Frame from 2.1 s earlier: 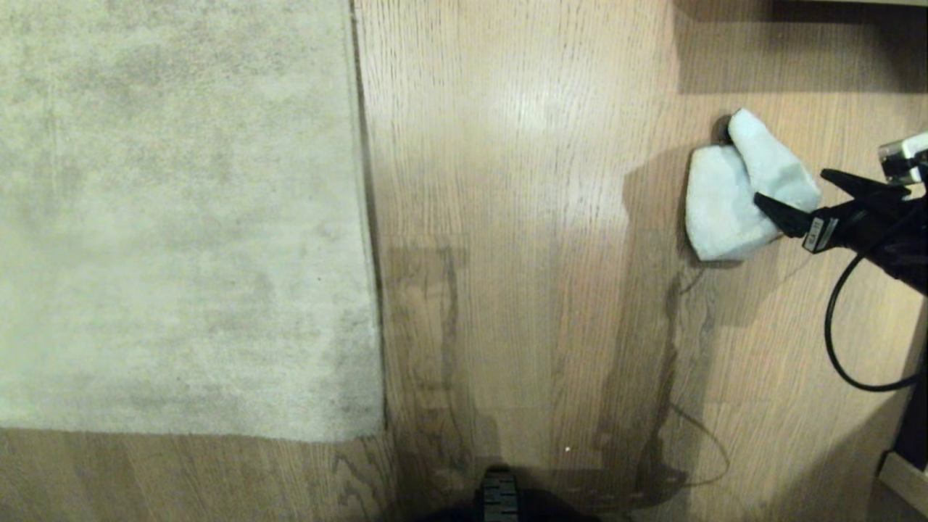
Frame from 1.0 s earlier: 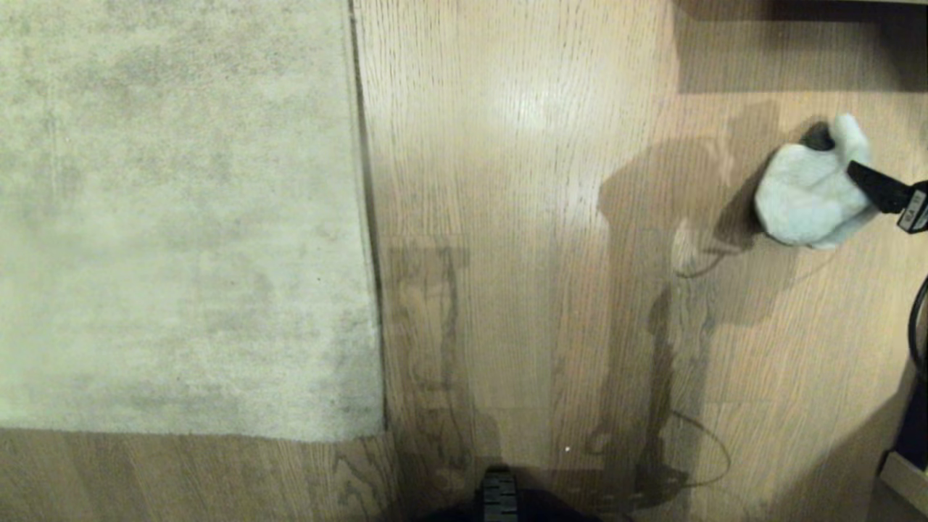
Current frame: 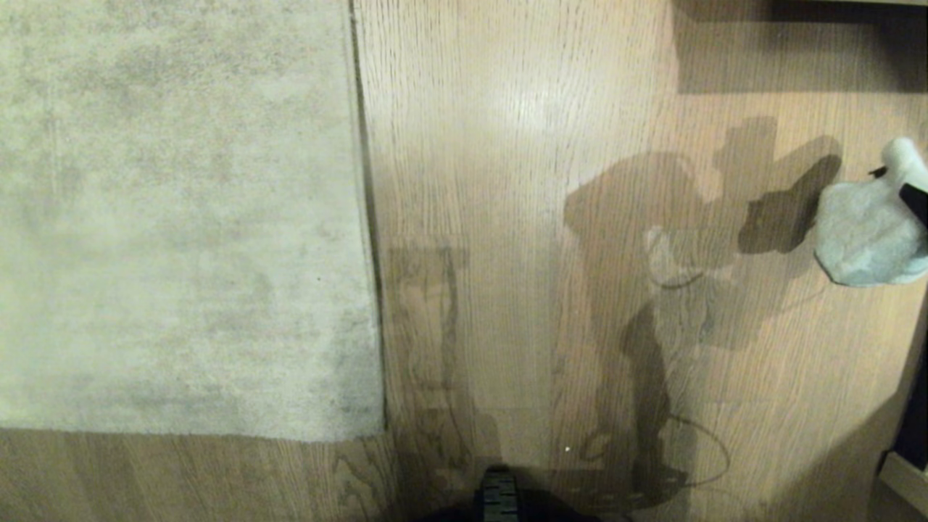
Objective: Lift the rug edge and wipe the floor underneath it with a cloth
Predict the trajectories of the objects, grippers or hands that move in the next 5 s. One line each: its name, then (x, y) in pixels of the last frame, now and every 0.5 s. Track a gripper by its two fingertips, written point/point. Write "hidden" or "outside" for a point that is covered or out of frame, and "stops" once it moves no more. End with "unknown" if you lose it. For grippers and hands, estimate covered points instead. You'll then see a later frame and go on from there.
light blue and gray cloth: (876, 222) (861, 212) (809, 213) (853, 252) (815, 226) (822, 195) (853, 155) (851, 281) (871, 236) (892, 190) (887, 196)
robot's right gripper: (922, 184)/outside outside (895, 212)/outside (894, 219)/outside (886, 214)/outside (902, 186)/outside (911, 187)/outside outside (925, 224)/outside outside outside

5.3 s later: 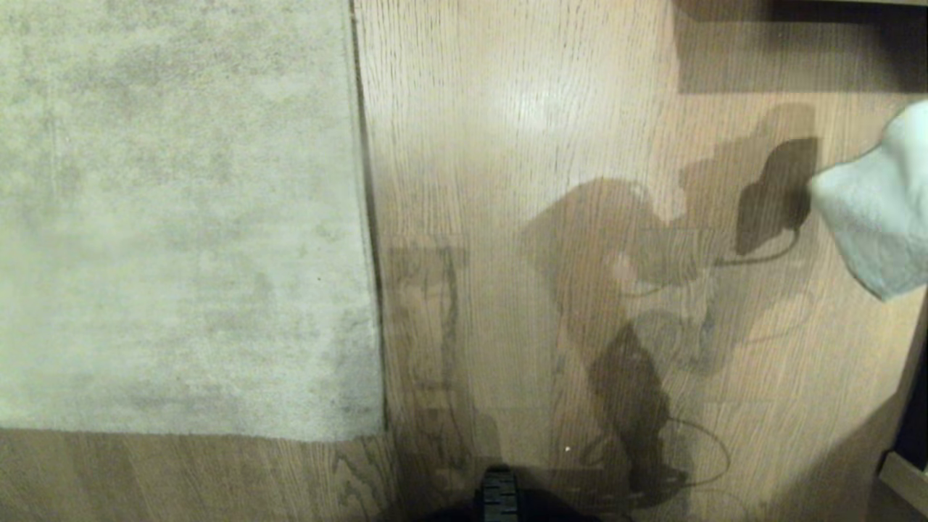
light blue and gray cloth: (880, 206) (868, 242) (855, 278) (843, 311) (834, 301) (819, 283) (800, 262) (785, 243) (782, 235) (792, 211) (800, 192)
robot's right gripper: outside outside outside outside outside (913, 259)/outside (876, 255)/(919, 250) (860, 229)/(862, 229) (856, 223)/(858, 223) (863, 201)/(891, 198) (877, 166)/outside

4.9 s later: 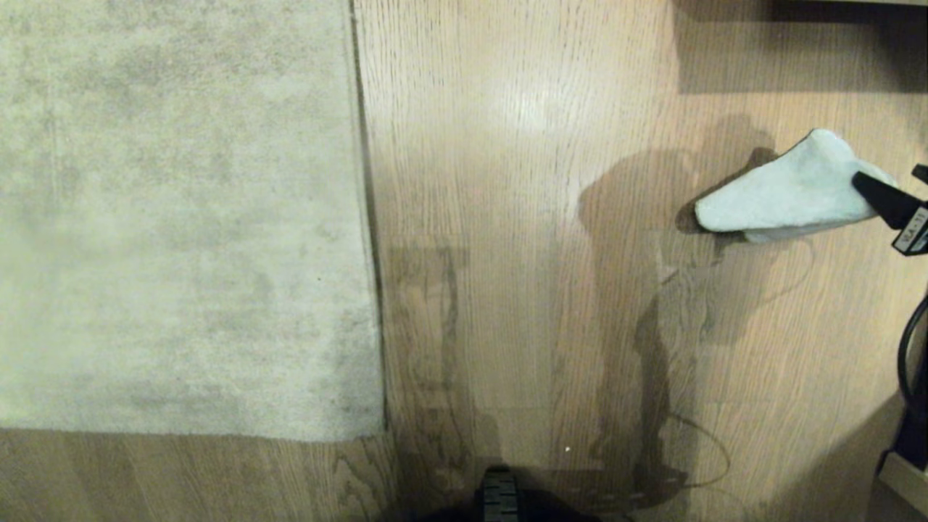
light blue and gray cloth: (798, 190) (812, 204) (827, 217) (847, 203) (867, 186) (886, 215) (837, 235) (843, 302) (594, 215) (592, 209) (590, 203)
robot's right gripper: (874, 174)/outside (888, 182)/outside (917, 218)/outside outside outside outside outside outside outside outside outside

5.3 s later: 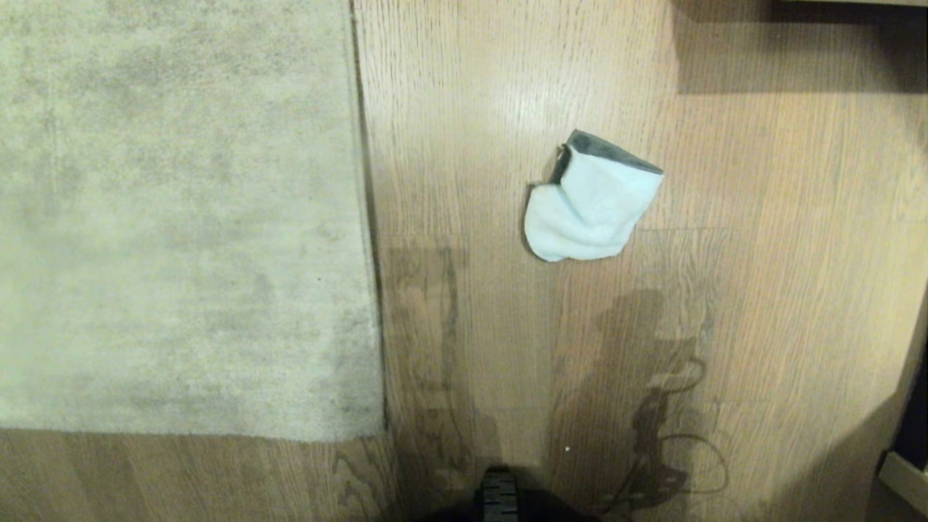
light blue and gray cloth: (589, 200) (589, 200) (589, 200) (589, 200) (589, 200) (589, 200) (589, 200) (585, 206) (577, 221) (567, 244) (559, 264)

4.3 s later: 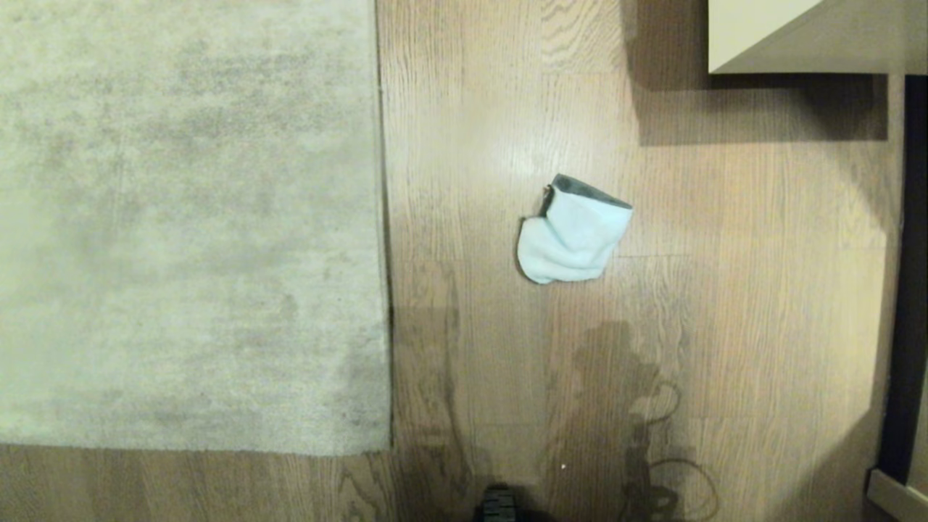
light blue and gray cloth: (571, 233) (562, 255) (556, 275) (551, 294) (546, 314) (544, 335) (541, 354) (539, 376) (538, 396) (537, 415) (537, 434)

